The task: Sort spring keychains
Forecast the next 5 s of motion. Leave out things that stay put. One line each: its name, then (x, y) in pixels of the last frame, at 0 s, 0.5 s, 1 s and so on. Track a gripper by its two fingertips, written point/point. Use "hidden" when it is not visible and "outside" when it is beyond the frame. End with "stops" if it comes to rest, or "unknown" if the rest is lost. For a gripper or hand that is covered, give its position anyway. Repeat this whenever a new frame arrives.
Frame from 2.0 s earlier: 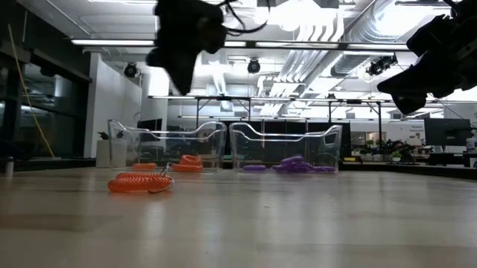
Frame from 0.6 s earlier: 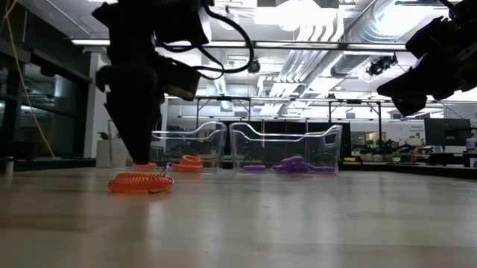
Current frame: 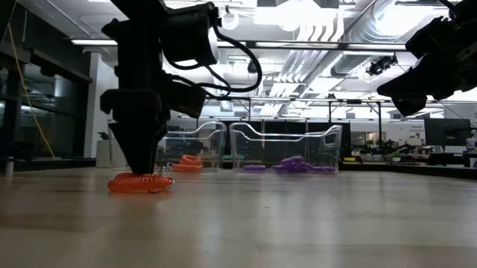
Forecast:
orange spring keychain: (139, 179) (142, 179) (148, 170) (151, 117) (166, 105) (177, 113) (176, 130) (175, 148) (173, 163) stops
robot's left gripper: (143, 182)/(137, 185) (139, 184)/(137, 185) (132, 176)/(132, 176) (149, 115)/(149, 115) (168, 86)/(168, 86) (173, 108)/(173, 108) (173, 121)/(174, 121) (164, 121)/(173, 121) (166, 112)/(170, 112) (162, 91)/(162, 91) (144, 105)/(144, 105)

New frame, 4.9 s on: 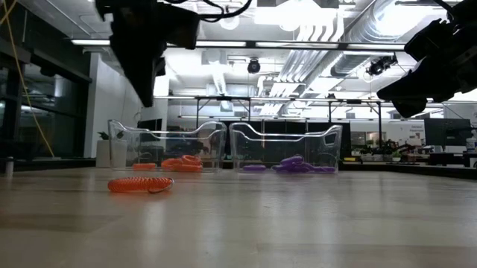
orange spring keychain: (140, 185) (140, 185) (140, 185) (135, 185) (135, 184) (136, 183) (159, 135) (175, 103) (171, 117) (167, 143) (165, 165)
robot's left gripper: (147, 101)/(147, 101) (139, 142)/(138, 140) (144, 152)/(139, 145) (137, 185)/(132, 185) (139, 188)/(135, 189) (130, 195)/(130, 195) (158, 125)/(158, 125) (174, 96)/(174, 96) (167, 112)/(167, 112) (162, 124)/(166, 126) (158, 121)/(165, 123)

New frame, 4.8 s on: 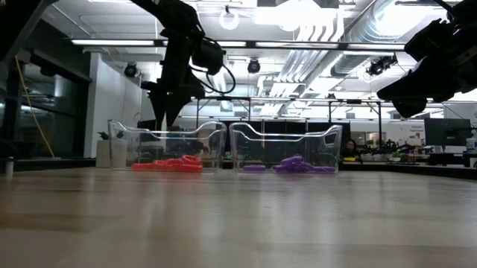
orange spring keychain: hidden hidden hidden hidden hidden hidden hidden hidden (2, 203) (17, 202) (42, 200)
robot's left gripper: (159, 123)/(167, 125) (159, 111)/(162, 111) (157, 95)/(157, 95) (99, 95)/(99, 95) (59, 109)/(59, 109) (21, 120)/(21, 120) outside (11, 171)/outside (36, 197)/outside (14, 235)/(8, 236) (80, 199)/(79, 199)

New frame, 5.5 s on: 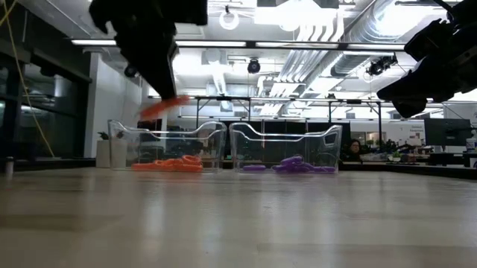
orange spring keychain: (164, 107) (174, 86) (169, 110) (166, 130) (169, 142) (171, 162) stops
robot's left gripper: (171, 102)/(171, 102) (175, 84)/(175, 84) (167, 104)/(167, 104) (163, 127)/(164, 127) (164, 133)/(168, 133) (164, 130)/(175, 130) (205, 107)/(209, 104) (228, 75)/(229, 75) (191, 65)/(191, 65) (154, 51)/(154, 51) (118, 69)/(118, 69)

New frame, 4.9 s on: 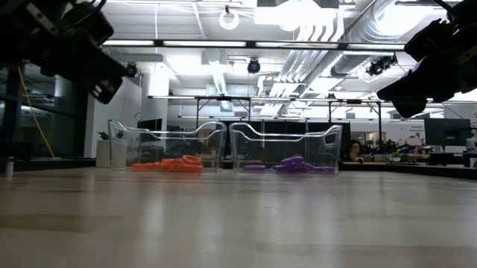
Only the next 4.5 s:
robot's left gripper: (124, 64)/(124, 64) (103, 89)/(103, 89) (92, 108)/(92, 108) (100, 99)/(100, 99) (103, 70)/(103, 70) (103, 65)/(103, 65) stops

